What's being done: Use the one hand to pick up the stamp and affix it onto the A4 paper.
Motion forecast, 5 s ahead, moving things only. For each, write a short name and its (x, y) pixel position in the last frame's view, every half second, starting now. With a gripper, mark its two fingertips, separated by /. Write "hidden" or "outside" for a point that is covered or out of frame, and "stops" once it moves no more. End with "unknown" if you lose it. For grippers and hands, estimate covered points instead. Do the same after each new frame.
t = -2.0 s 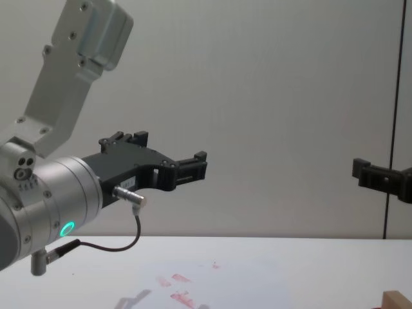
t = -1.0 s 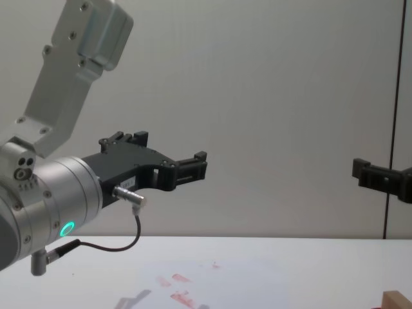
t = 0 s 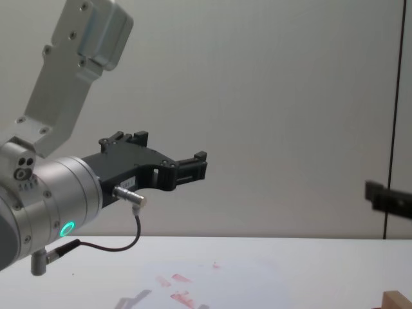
wooden block stamp: (399, 307) (399, 307) (399, 307) (399, 307) (399, 307) (399, 307) (399, 307) (396, 307) (395, 306) (405, 306) (411, 307)
round red ink pad: (388, 308) (388, 308) (388, 308) (388, 308) (388, 308) (388, 308) (388, 308) (389, 308) (389, 308) (399, 308) hidden
right gripper: (370, 190)/(411, 174) (397, 250)/(411, 234) (387, 285)/(411, 272) outside outside outside outside outside outside outside outside

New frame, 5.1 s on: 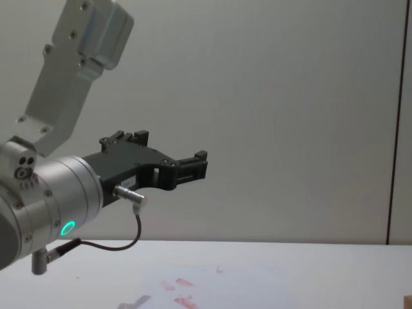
wooden block stamp: (411, 308) (411, 304) (387, 237) (356, 185) (300, 219) (267, 265) hidden hidden hidden (249, 252) (287, 192)
right gripper: outside outside outside (345, 194)/(362, 189) (291, 230)/(309, 224) (260, 277)/(278, 270) outside outside outside (241, 264)/(260, 257) (278, 203)/(296, 197)

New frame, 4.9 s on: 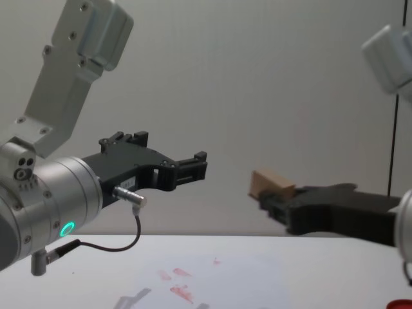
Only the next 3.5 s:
wooden block stamp: (272, 188) (347, 209) (389, 237) (402, 259) (407, 280) (410, 294) (411, 298) (411, 298)
right gripper: (263, 199)/(281, 193) (338, 220)/(355, 214) (381, 248)/(399, 242) (396, 271)/(409, 265) (404, 292)/(411, 286) (400, 305)/(411, 298) (391, 308)/(411, 300) (384, 299)/(411, 289)

